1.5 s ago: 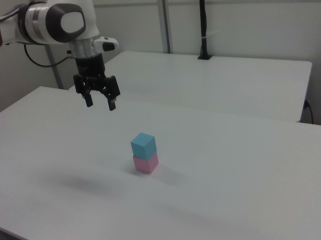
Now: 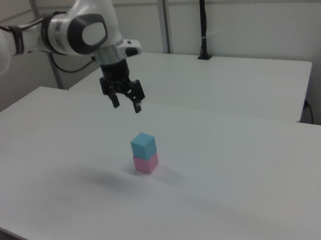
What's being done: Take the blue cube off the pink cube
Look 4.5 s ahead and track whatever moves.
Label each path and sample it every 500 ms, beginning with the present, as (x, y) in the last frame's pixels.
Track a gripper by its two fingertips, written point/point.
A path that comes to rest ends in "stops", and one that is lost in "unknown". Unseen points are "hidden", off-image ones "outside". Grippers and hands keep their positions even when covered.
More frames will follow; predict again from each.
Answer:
blue cube: (144, 146) (144, 146) (144, 146) (145, 146) (169, 150) (192, 156) (208, 178) (209, 185) (209, 191) (209, 197)
robot gripper: (116, 107)/(138, 112) (125, 128)/(146, 133) (131, 141)/(151, 147) (135, 140)/(151, 148) (158, 144)/(176, 152) (180, 150)/(200, 158) (196, 174)/(217, 182) (190, 165)/(213, 173) (182, 154)/(207, 161) (174, 142)/(200, 148)

